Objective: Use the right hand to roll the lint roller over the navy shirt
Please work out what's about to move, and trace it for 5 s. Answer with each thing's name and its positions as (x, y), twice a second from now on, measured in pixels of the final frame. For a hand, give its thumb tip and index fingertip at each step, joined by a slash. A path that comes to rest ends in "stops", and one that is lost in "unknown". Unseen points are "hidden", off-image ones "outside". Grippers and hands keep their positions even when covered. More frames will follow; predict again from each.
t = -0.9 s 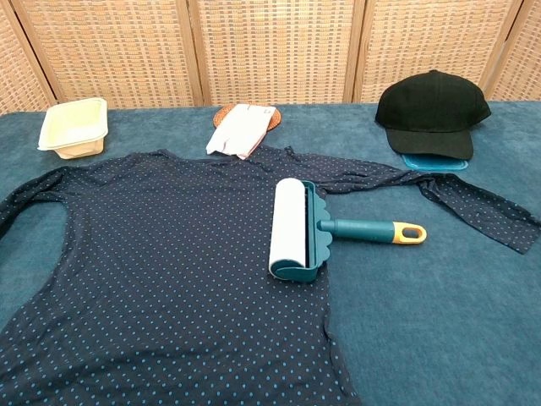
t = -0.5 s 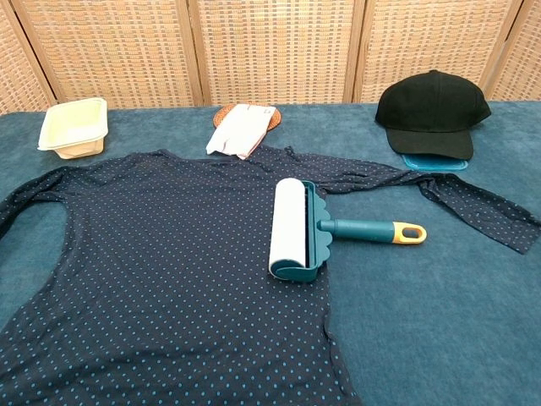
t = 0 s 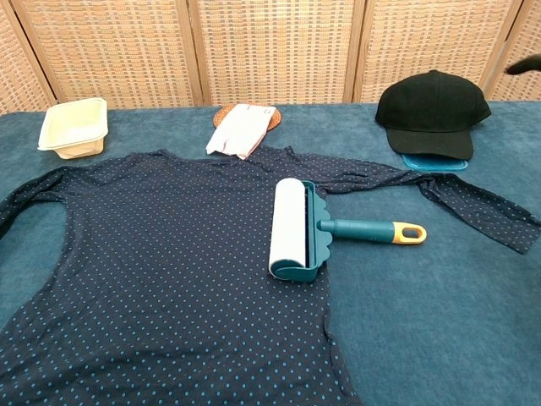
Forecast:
teal lint roller: (320, 230) (320, 230) (320, 230) (320, 230) (317, 230) (318, 226) (287, 206) (235, 220) (282, 208) (324, 195) (284, 221)
right robot hand: (539, 162)/(506, 71) (409, 199)/(360, 116) (355, 229)/(336, 189) (355, 238)/(336, 208) (349, 243)/(332, 220) (347, 240)/(334, 219) (320, 208)/(301, 187) (265, 212)/(245, 192) (310, 194)/(292, 177) (350, 175)/(334, 162) (311, 199)/(295, 185)

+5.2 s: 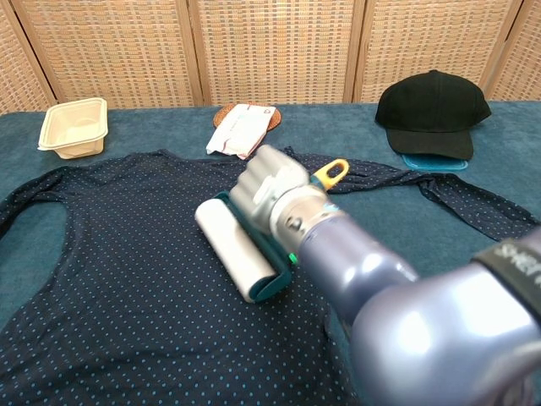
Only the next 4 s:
teal lint roller: (261, 234) (239, 250) (286, 220) (304, 209) (248, 241) (233, 254) (295, 222) (301, 228) (301, 228)
right robot hand: (289, 212)/(273, 197) (268, 222)/(252, 205) (315, 190)/(299, 173) (333, 176)/(320, 162) (278, 198)/(264, 188) (266, 206)/(250, 197) (330, 174)/(308, 159) (355, 182)/(301, 136) (431, 169)/(381, 80)

